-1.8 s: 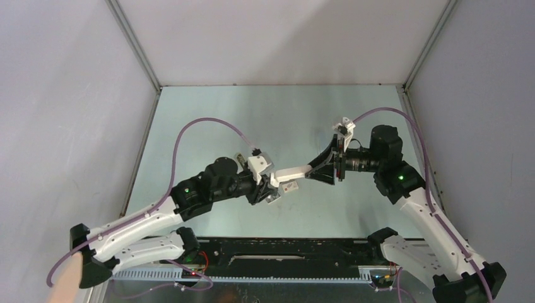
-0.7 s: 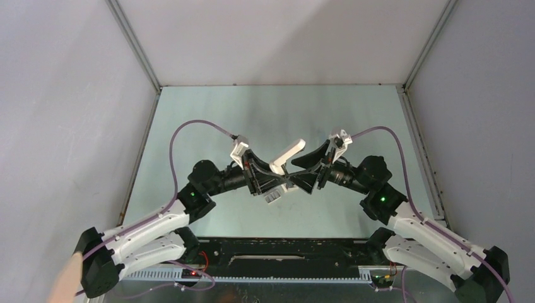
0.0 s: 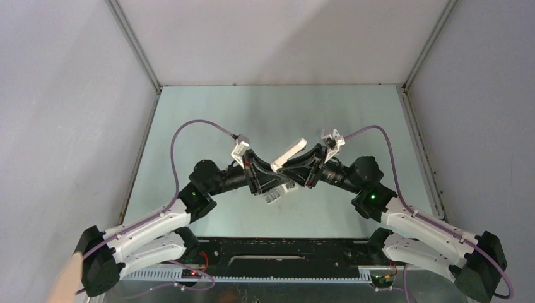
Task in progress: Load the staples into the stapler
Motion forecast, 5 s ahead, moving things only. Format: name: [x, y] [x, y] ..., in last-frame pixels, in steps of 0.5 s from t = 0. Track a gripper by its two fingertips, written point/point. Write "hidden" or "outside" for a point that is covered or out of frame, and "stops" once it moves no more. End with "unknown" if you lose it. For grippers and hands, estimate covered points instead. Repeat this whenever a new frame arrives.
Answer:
white stapler: [286, 161] [285, 152] [275, 152] [268, 156] stops
robot's left gripper: [286, 173]/[288, 178] [255, 165]/[269, 178] [194, 156]/[220, 159] [180, 161]/[208, 162] [181, 159]/[208, 160] [182, 159]/[209, 161] [181, 159]/[208, 162] [176, 152]/[203, 151] [173, 156]/[200, 154] stops
robot's right gripper: [278, 167]/[280, 164] [280, 157]/[282, 154] [272, 153]/[275, 151] [266, 159]/[268, 157] [264, 164]/[269, 158] [265, 163]/[277, 152] [270, 190]/[286, 178] [267, 183]/[277, 176] [268, 190]/[271, 188] [269, 196]/[272, 193] [268, 198]/[272, 195]

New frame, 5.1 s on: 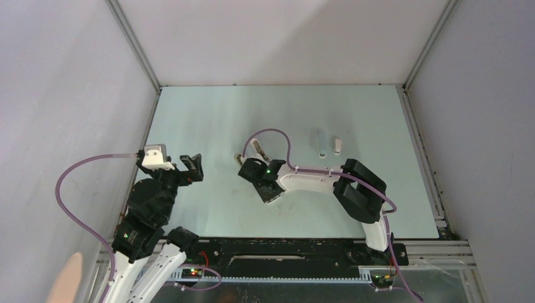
robot's right gripper: [268, 197]/[272, 195] [268, 196]/[271, 195] [268, 195]/[270, 194] [263, 179]/[264, 177] [260, 170]/[261, 169] [256, 173]/[257, 172] stops

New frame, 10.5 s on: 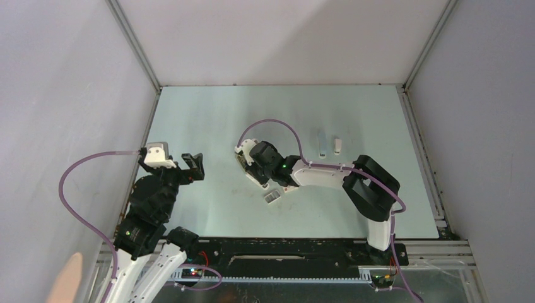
robot's left gripper: [173, 155]/[200, 153] [173, 155]/[200, 153] [173, 155]/[201, 153] [174, 155]/[201, 153] [174, 155]/[201, 153] [174, 155]/[201, 153] [174, 155]/[201, 153] [174, 155]/[201, 153] [180, 154]/[207, 152] [205, 156]/[227, 151] [220, 155]/[236, 148]
robot's right gripper: [255, 175]/[255, 174] [255, 175]/[256, 174] [255, 176]/[256, 175] [257, 177]/[257, 176] [255, 181]/[261, 174] [253, 172]/[260, 164] [255, 174]/[262, 166] [260, 177]/[267, 170] [263, 180]/[271, 172] [262, 184]/[269, 176] [264, 181]/[266, 179]

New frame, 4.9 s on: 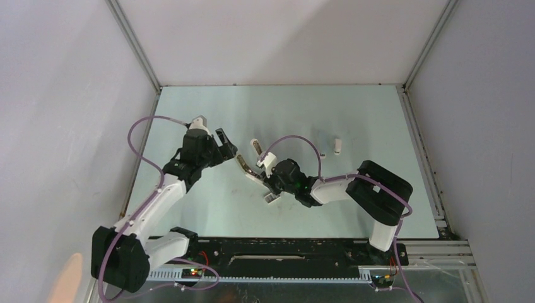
robot's left gripper: [218, 156]/[235, 148] [233, 151]/[242, 147] [236, 153]/[239, 151] [246, 160]/[249, 159] [251, 174]/[254, 173] [215, 161]/[232, 156] [182, 148]/[208, 148] [177, 155]/[205, 154] stops
robot's right gripper: [264, 181]/[266, 179] [263, 181]/[265, 179] [263, 181]/[265, 179] [263, 181]/[265, 179] [262, 184]/[264, 181] [263, 188]/[274, 176] [256, 177]/[267, 165] [257, 177]/[263, 169] [258, 180]/[261, 175] stops

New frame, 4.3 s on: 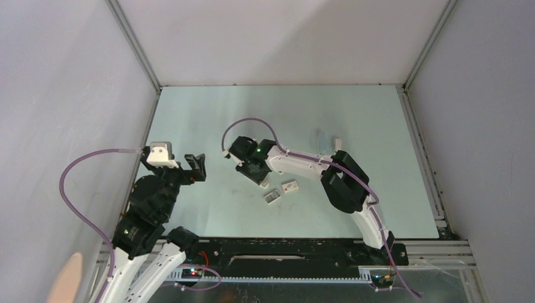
white stapler: [267, 157] [267, 157] [267, 157] [267, 157] [267, 157] [267, 157] [267, 157] [265, 157] [263, 161] [257, 166] [256, 171]
olive-beige stapler: [256, 177] [256, 177] [277, 170] [325, 156] [353, 151] stops
robot's right gripper: [259, 180]/[262, 176] [258, 179]/[261, 175] [263, 179]/[266, 174] [324, 154]/[330, 152] [353, 152]/[359, 152] [344, 149]/[359, 148] [287, 154]/[303, 145] [270, 161]/[277, 156] [267, 162]/[268, 161] [262, 172]/[262, 172] [261, 176]/[263, 174]

